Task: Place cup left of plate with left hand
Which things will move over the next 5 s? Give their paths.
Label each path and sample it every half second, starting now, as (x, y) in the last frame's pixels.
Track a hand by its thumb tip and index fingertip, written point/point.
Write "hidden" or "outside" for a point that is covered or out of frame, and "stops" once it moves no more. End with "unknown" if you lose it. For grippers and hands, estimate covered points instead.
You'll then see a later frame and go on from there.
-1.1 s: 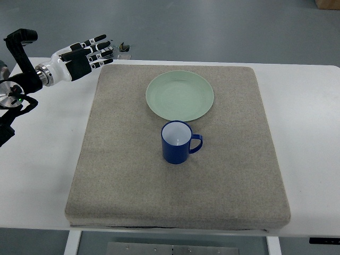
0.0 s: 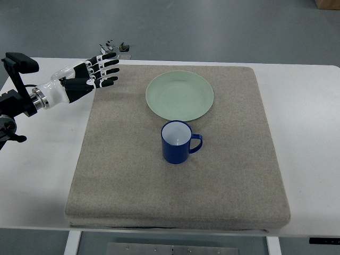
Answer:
blue mug: (178, 142) (178, 142) (178, 142) (178, 142) (178, 141) (168, 122) (131, 89) (117, 87) (115, 91) stops
black and white robot hand: (113, 83)/(116, 54) (147, 135)/(155, 98) (174, 151)/(183, 112) (178, 153)/(188, 117) (181, 153)/(191, 124) (171, 132)/(175, 105) (138, 94)/(130, 71) (127, 91)/(115, 66) (126, 96)/(115, 64) (108, 74)/(102, 44) (86, 46)/(94, 21)

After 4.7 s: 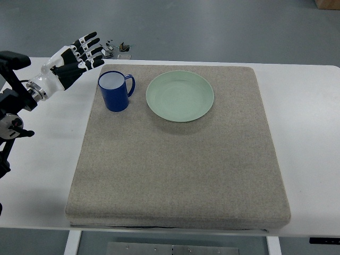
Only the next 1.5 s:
black and white robot hand: (99, 63)/(96, 33) (79, 37)/(94, 15) (77, 28)/(98, 9) (84, 31)/(105, 13)

